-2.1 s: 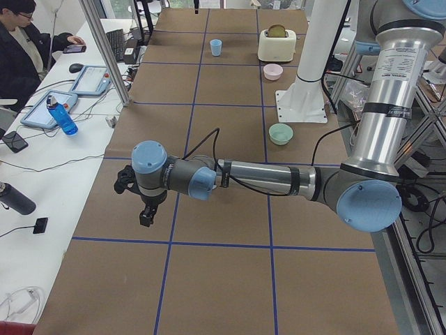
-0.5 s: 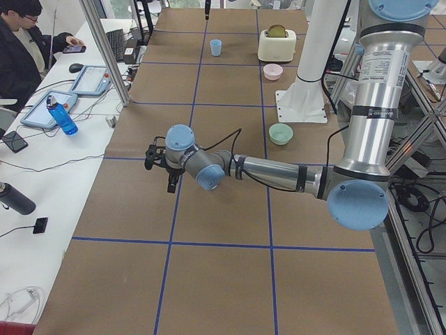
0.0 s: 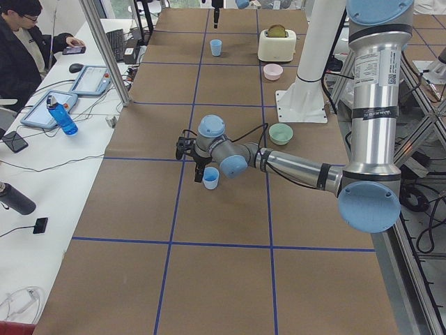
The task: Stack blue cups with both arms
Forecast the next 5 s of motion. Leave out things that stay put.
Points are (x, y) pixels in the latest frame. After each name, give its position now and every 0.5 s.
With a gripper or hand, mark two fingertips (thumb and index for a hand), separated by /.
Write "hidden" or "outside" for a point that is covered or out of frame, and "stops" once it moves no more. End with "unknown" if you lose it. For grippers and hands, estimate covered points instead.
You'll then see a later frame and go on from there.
light blue cup: (210, 178) (210, 178) (210, 178) (210, 171) (209, 162) (209, 154) (209, 132) (212, 113) (217, 102) (218, 101) (220, 99)
hand on the right: (75, 44)/(84, 45) (75, 44)/(84, 45) (75, 44)/(84, 45) (61, 44)/(67, 44) (44, 44)/(45, 42) (26, 43)/(24, 40) (23, 43)/(20, 39) (23, 43)/(19, 39) outside outside outside
robot's left gripper: (196, 179)/(199, 161) (203, 186)/(206, 169) (206, 190)/(209, 173) (210, 189)/(212, 177) (210, 182)/(210, 181) (209, 164)/(209, 164) (207, 135)/(207, 135) (214, 114)/(214, 113) (218, 106)/(218, 106) stops
robot's right gripper: (216, 27)/(216, 22) (217, 29)/(218, 24) (218, 31)/(219, 25) (219, 31)/(219, 26) (219, 32)/(219, 26) (217, 36)/(217, 30) (215, 40)/(215, 34) (216, 41)/(216, 34) (218, 41)/(218, 35) (218, 43)/(218, 38) (216, 44)/(216, 43)

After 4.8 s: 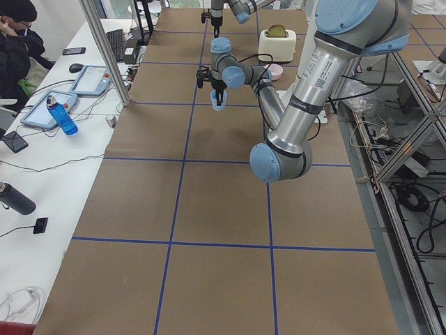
light blue cup: hidden (211, 47) (207, 45) (201, 43) (201, 43) (201, 43) (201, 43) (201, 43) hidden hidden hidden
hand on the left: (2, 22)/(7, 18) (1, 22)/(6, 18) (2, 23)/(7, 18) (3, 23)/(9, 18) (3, 23)/(8, 19) (3, 23)/(8, 19) (3, 27)/(7, 23) (3, 27)/(6, 22) (3, 27)/(6, 22) (11, 43)/(15, 41) (22, 63)/(26, 64)
robot's left gripper: (219, 105)/(219, 105) (222, 101)/(222, 101) (222, 99)/(222, 99) (220, 100)/(220, 99) (219, 102)/(219, 101) (220, 101)/(220, 101) (220, 101)/(220, 101) (220, 101)/(220, 95) (205, 103)/(207, 89) (180, 139)/(189, 124) (173, 169)/(185, 152)
robot's right gripper: (217, 43)/(218, 42) (214, 43)/(214, 43) (206, 40)/(206, 40) (203, 39)/(203, 39) (203, 39)/(203, 38) (203, 39)/(204, 38) (203, 39)/(203, 38) (203, 39)/(203, 38) (200, 42)/(200, 41) (202, 55)/(202, 55) (212, 64)/(212, 64)

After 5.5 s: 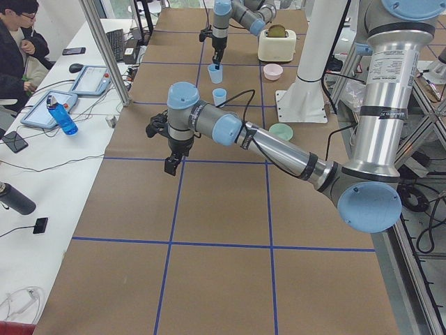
light blue cup: (215, 73) (216, 77) (216, 80) (217, 82) (218, 85) (219, 90) (220, 95) stops
hand on the right: (24, 42)/(20, 45) (38, 52)/(39, 57) (48, 59)/(52, 64) (49, 59)/(54, 64) (51, 60)/(55, 64) outside outside outside outside outside outside
hand on the left: (32, 82)/(36, 87) (32, 80)/(38, 84) (32, 74)/(38, 78) (31, 63)/(37, 66) (30, 51)/(37, 53) (31, 48)/(38, 50) (34, 50)/(41, 53) (35, 51)/(42, 53) (36, 52)/(43, 54) (37, 54)/(44, 56) (37, 56)/(44, 59)
robot's left gripper: (173, 174)/(186, 157) (176, 177)/(188, 159) (176, 177)/(188, 159) (176, 178)/(188, 160) (176, 178)/(188, 160) (176, 179)/(188, 161) (176, 179)/(188, 161) (173, 188)/(186, 170) (168, 197)/(181, 177) (162, 209)/(176, 187) (155, 217)/(169, 195)
robot's right gripper: (219, 70)/(219, 69) (219, 71)/(219, 71) (219, 76)/(219, 76) (220, 79)/(220, 79) (221, 81)/(221, 80) (221, 82)/(221, 82) (214, 81)/(216, 75) (195, 39)/(197, 32) (194, 10)/(195, 3) (197, 4)/outside (197, 10)/(196, 3)

